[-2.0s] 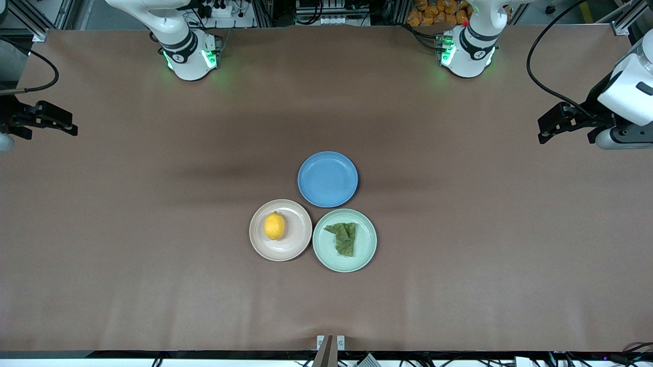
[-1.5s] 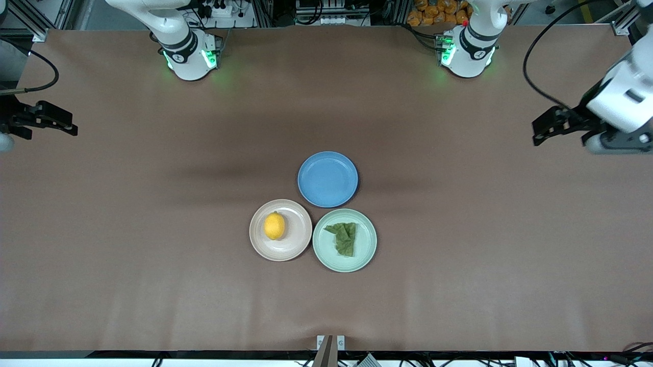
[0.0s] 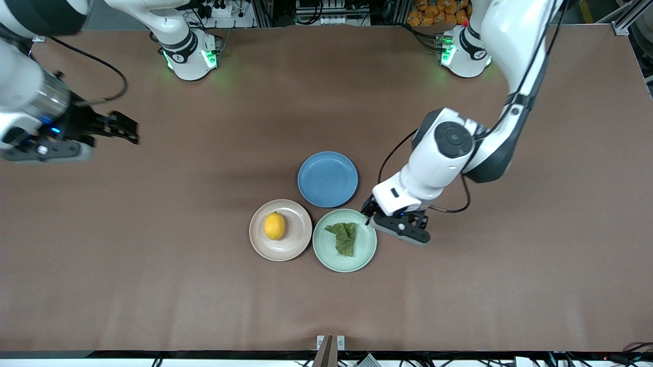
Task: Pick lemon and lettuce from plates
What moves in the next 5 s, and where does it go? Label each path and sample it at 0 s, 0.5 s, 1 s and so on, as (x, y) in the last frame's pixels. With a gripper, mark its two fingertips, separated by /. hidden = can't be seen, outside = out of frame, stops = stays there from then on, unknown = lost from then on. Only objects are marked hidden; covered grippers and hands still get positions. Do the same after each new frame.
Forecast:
green lettuce leaf: (343, 238) (343, 238) (343, 238) (343, 238) (343, 238) (346, 239) (355, 243) (413, 255) (429, 249) (444, 243) (459, 237)
robot's left gripper: (367, 224)/(399, 236) (342, 230)/(370, 244) (332, 233)/(357, 246) (334, 235)/(356, 246) (336, 236)/(354, 245) (344, 241)/(348, 243) (354, 244)/(355, 244) (412, 256)/(413, 256) (465, 250)/(466, 250) (459, 237)/(469, 238) (466, 246)/(496, 248)
robot's right gripper: (97, 144)/(137, 141) (152, 165)/(187, 163) (189, 173)/(222, 174) (227, 190)/(258, 191) (252, 200)/(281, 199) (264, 207)/(292, 207) (263, 218)/(290, 218) (263, 225)/(290, 225) (263, 227)/(290, 228) stops

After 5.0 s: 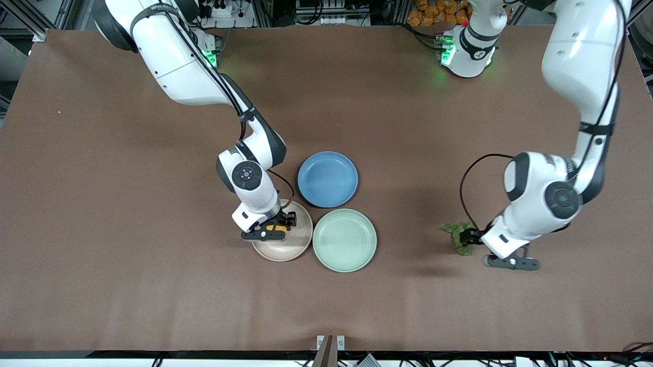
yellow lemon: (274, 225) (272, 229) (255, 233) (231, 235) (186, 234) (155, 229) (155, 222) (156, 215) (157, 208) stops
robot's left gripper: (465, 245)/(494, 248) (510, 215)/(548, 217) (532, 166)/(577, 168) (538, 140)/(584, 142) (533, 148)/(578, 151) stops
robot's right gripper: (267, 228)/(288, 228) (266, 231)/(284, 231) (252, 235)/(270, 235) (223, 234)/(243, 232) (179, 232)/(198, 229) (147, 225)/(166, 223) (137, 214)/(156, 212) (145, 207)/(162, 205) (142, 207)/(167, 204) (123, 206)/(152, 203) (102, 200)/(134, 199)

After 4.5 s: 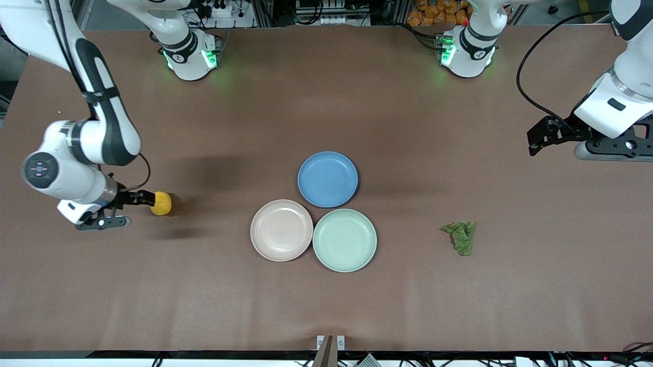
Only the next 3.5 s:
robot's left gripper: (532, 154)/(575, 155) (534, 150)/(578, 151) (536, 144)/(580, 145) (542, 137)/(586, 137) stops
robot's right gripper: (122, 206)/(151, 203) (101, 199)/(133, 198) (66, 176)/(103, 176) (40, 144)/(81, 145) (34, 129)/(77, 129) stops

